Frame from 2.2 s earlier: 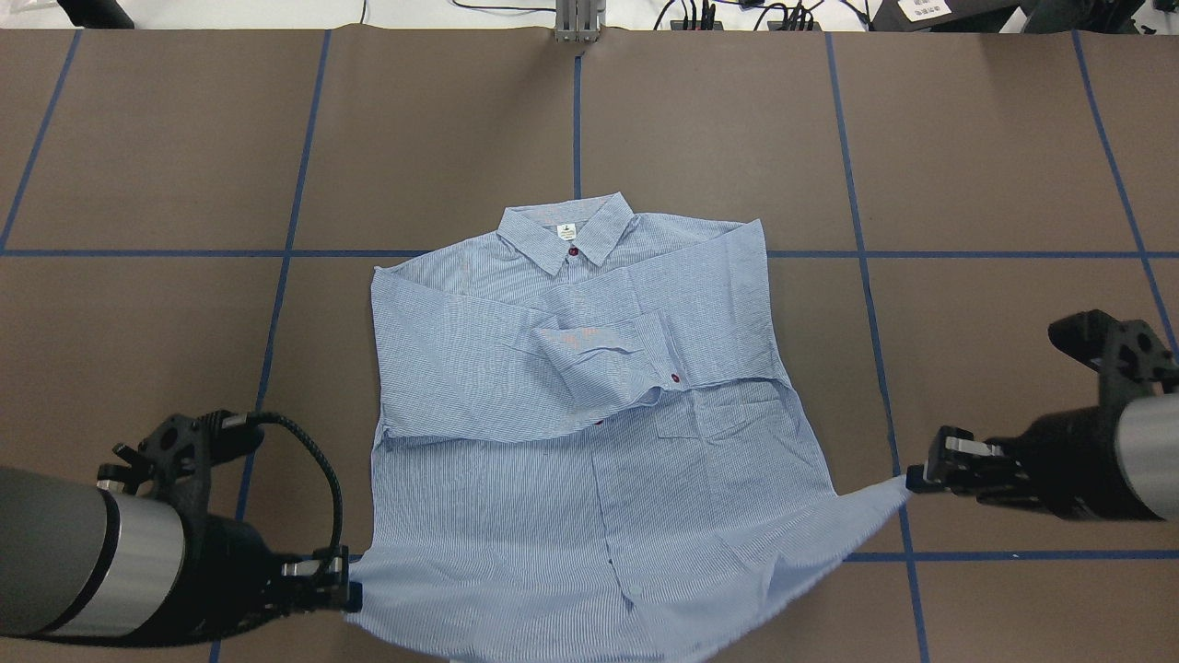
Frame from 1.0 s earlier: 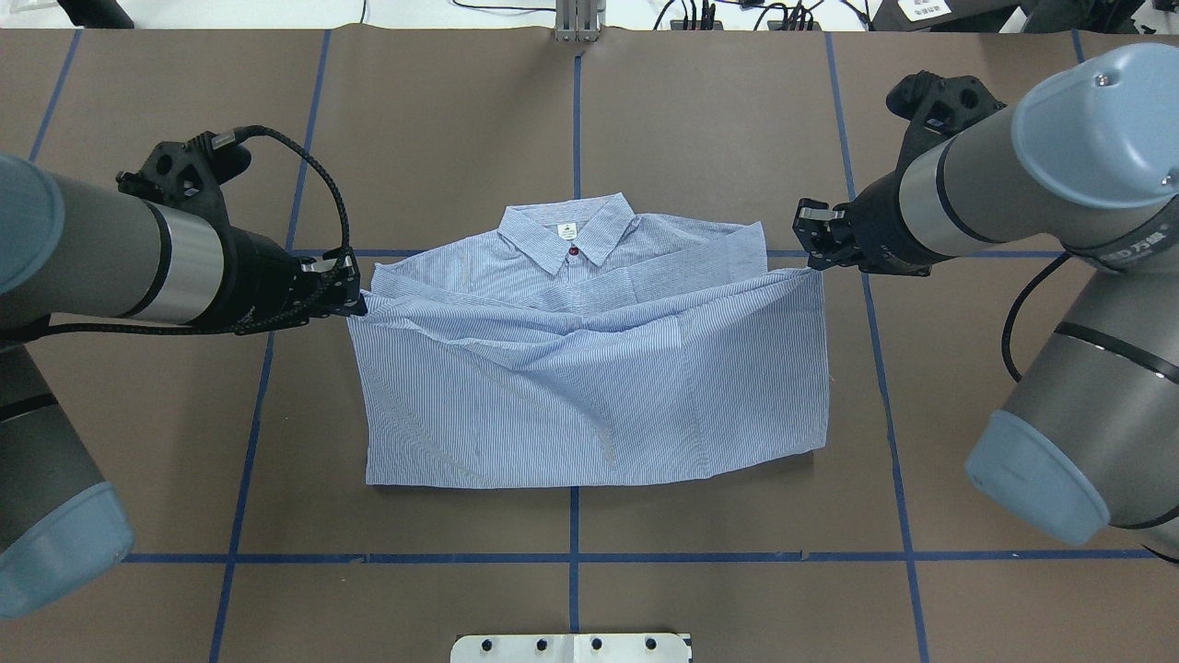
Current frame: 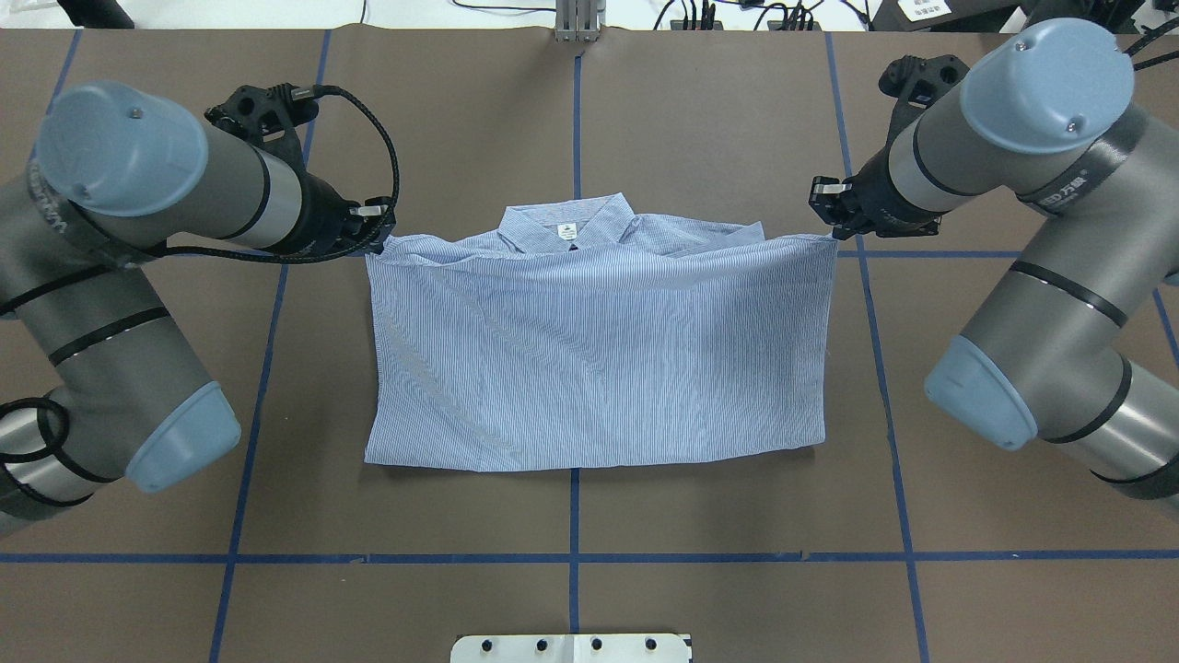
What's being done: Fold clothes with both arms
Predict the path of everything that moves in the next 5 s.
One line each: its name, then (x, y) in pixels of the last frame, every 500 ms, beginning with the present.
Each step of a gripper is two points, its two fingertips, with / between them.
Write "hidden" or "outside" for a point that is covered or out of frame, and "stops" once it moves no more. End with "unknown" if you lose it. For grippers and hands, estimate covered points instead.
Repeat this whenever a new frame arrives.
robot's left gripper: (378, 245)/(378, 245) (370, 267)/(371, 267) (389, 290)/(390, 290) (389, 284)/(389, 284) (369, 260)/(370, 260) (357, 258)/(371, 258) (311, 283)/(379, 288) (298, 374)/(366, 379) (323, 459)/(386, 457) (363, 466)/(417, 463) (370, 464)/(424, 461)
robot's right gripper: (837, 231)/(837, 231) (819, 235)/(819, 235) (797, 233)/(797, 233) (786, 226)/(786, 226) (783, 213)/(783, 213) (772, 213)/(796, 218) (756, 206)/(824, 222) (767, 210)/(835, 226) stops

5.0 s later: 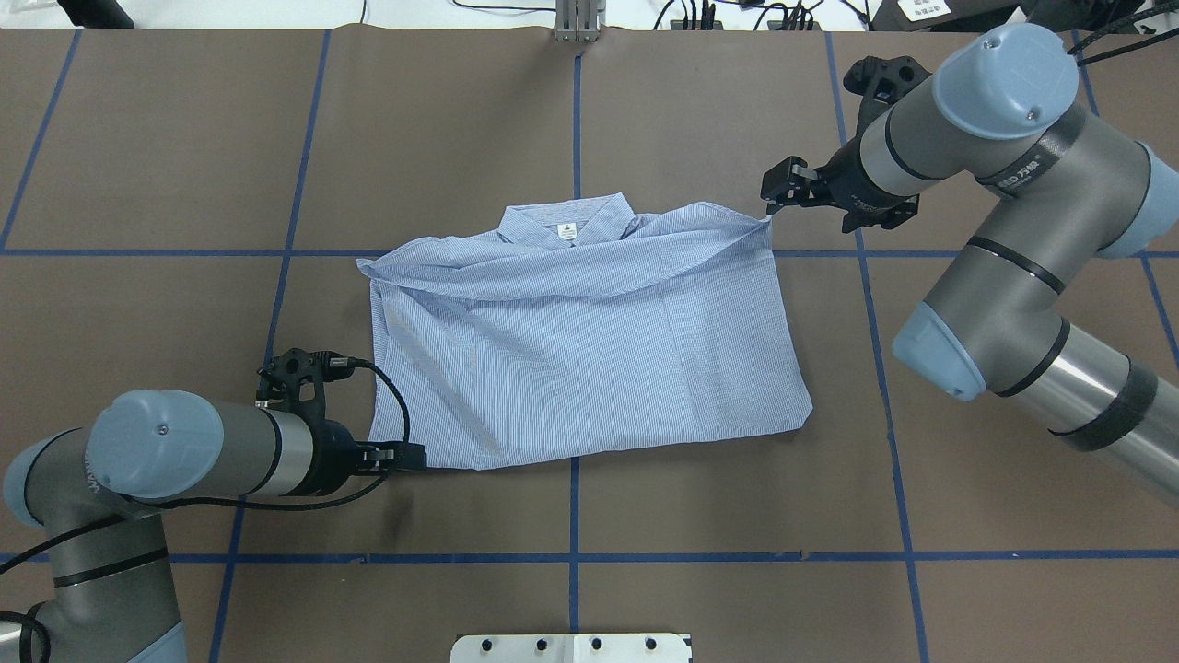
light blue striped shirt: (582, 335) (582, 335) (582, 335) (582, 335) (582, 335) (573, 333) (563, 331) (530, 319) (490, 278) (480, 265) (479, 263)
robot's left gripper: (370, 464)/(424, 461) (364, 460)/(418, 457) (363, 460)/(414, 457) (366, 446)/(407, 443) (368, 445)/(406, 442) (383, 445)/(400, 444) (354, 404)/(354, 404) (299, 278)/(299, 278) (336, 130)/(336, 130) (354, 95)/(363, 97) (292, 130)/(346, 142)
robot's right gripper: (771, 209)/(840, 226) (771, 210)/(840, 226) (771, 210)/(839, 227) (770, 210)/(839, 227) (770, 210)/(839, 227) (770, 210)/(839, 226) (768, 208)/(838, 224) (768, 208)/(837, 225) (771, 208)/(841, 225) (762, 216)/(832, 232) (693, 227)/(760, 249)

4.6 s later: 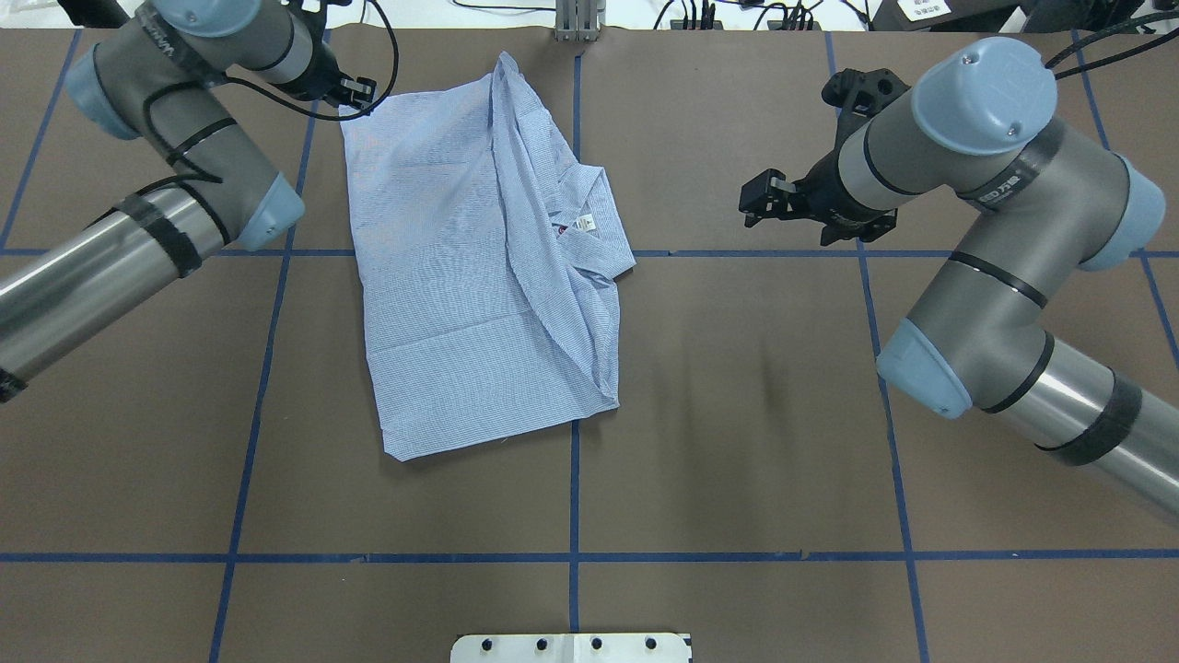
robot's left gripper: (343, 103)/(365, 109) (285, 137)/(346, 148) (300, 161)/(361, 168) (292, 174)/(354, 181) (290, 177)/(352, 184) (291, 176)/(352, 184) (291, 177)/(353, 184) (290, 178)/(352, 185) (286, 180)/(348, 188) stops
robot's right gripper: (750, 221)/(819, 238) (672, 230)/(739, 255) (602, 257)/(666, 292) (571, 313)/(629, 346) (577, 358)/(634, 387) (578, 381)/(628, 405) (582, 391)/(626, 411) (584, 394)/(623, 412) (589, 400)/(616, 412) (600, 406)/(600, 407) (604, 403)/(605, 403)

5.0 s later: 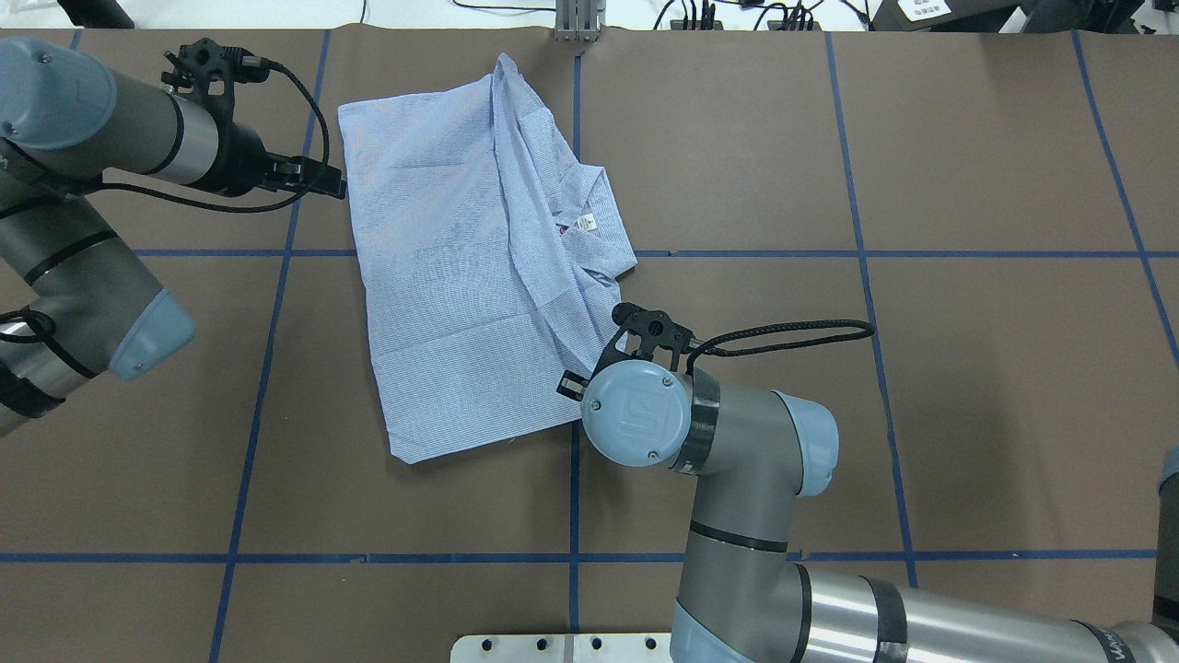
light blue striped shirt: (481, 263) (483, 267) (496, 283) (515, 308) (521, 317) stops
robot's left gripper: (281, 183)/(343, 191) (279, 186)/(341, 193) (281, 187)/(343, 195) (306, 230)/(367, 234) (361, 368)/(423, 362) (358, 472)/(422, 450) (376, 510)/(437, 480) (415, 517)/(469, 490) (422, 516)/(467, 493) stops
robot's right gripper: (606, 403)/(607, 403) (613, 402)/(614, 403) (640, 406)/(641, 406) (638, 454)/(638, 455) stops

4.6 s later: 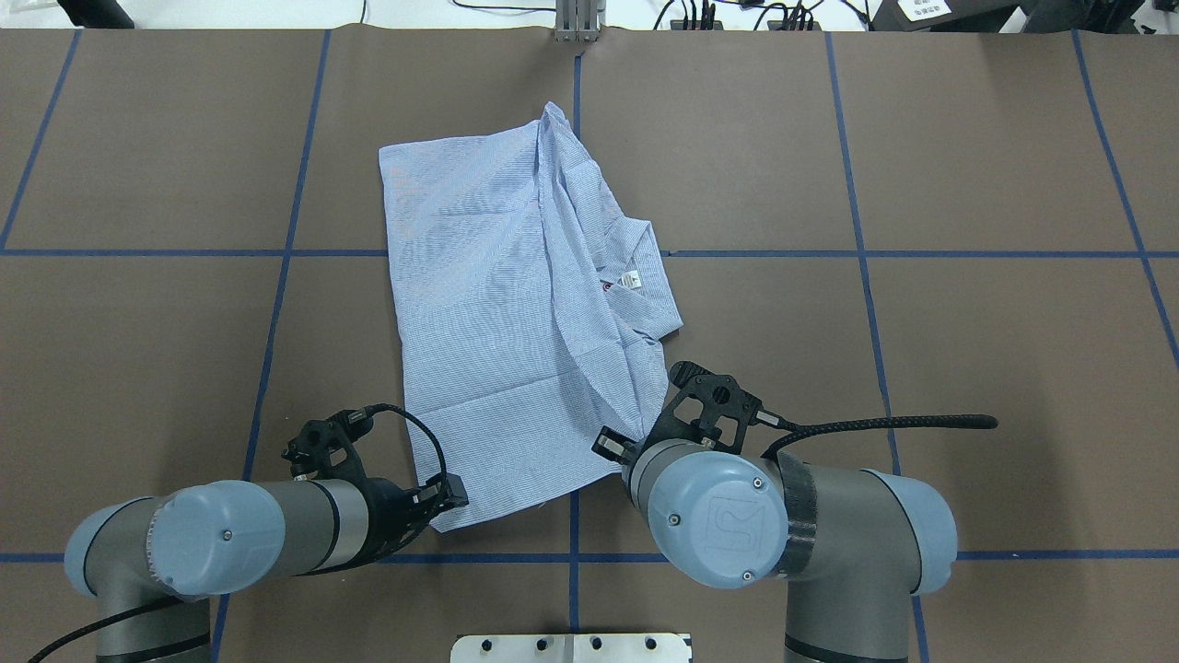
light blue striped shirt: (521, 319) (524, 325) (527, 331) (537, 352) (555, 382) (556, 363) (554, 333) (553, 312) (550, 297) (548, 289) (547, 282)
robot's left gripper: (427, 516)/(465, 496) (430, 515)/(462, 498) (448, 510)/(449, 509) (463, 525)/(464, 525) (462, 546)/(463, 545) (474, 446)/(475, 445) (449, 319)/(451, 319) (451, 258)/(452, 258) (456, 216)/(457, 216) (445, 211)/(446, 211) (449, 201)/(450, 201)
robot's right gripper: (640, 458)/(641, 459) (641, 458)/(641, 459) (644, 458)/(645, 458) (657, 496)/(658, 496) (678, 547)/(679, 548) (658, 465)/(659, 465) (655, 357)/(656, 358) (631, 277)/(632, 278) (627, 221)/(627, 221) (625, 205)/(626, 205) (621, 193)/(622, 193)

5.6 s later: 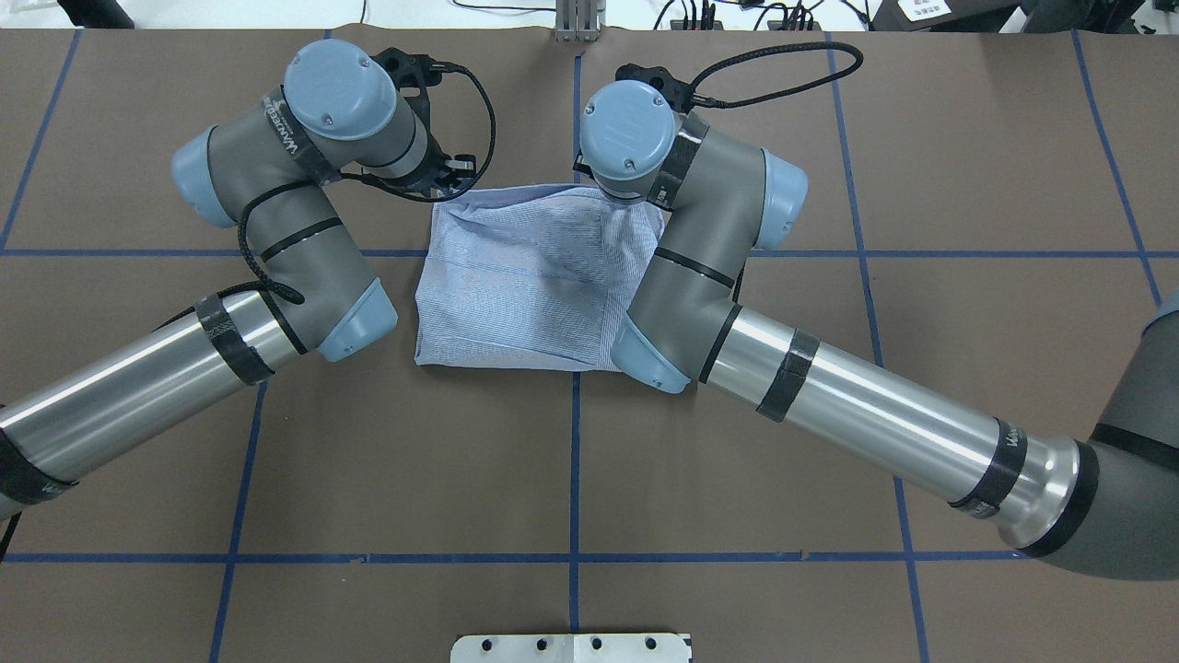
light blue striped shirt: (549, 280) (550, 278) (551, 276) (553, 274) (565, 262) (577, 250) stops
robot's left gripper: (433, 190)/(448, 190) (382, 191)/(448, 196) (348, 191)/(413, 202) (343, 191)/(407, 201) (343, 190)/(408, 200) (343, 188)/(409, 198) (295, 211)/(362, 224) (138, 201)/(212, 229) outside outside outside
robot's right gripper: (624, 189)/(632, 191) (583, 179)/(643, 199) (549, 260)/(614, 275) (587, 266)/(651, 265) (626, 207)/(688, 201) (628, 159)/(693, 158) (705, 185)/(772, 185) (893, 218)/(967, 207) (1125, 270)/outside outside outside

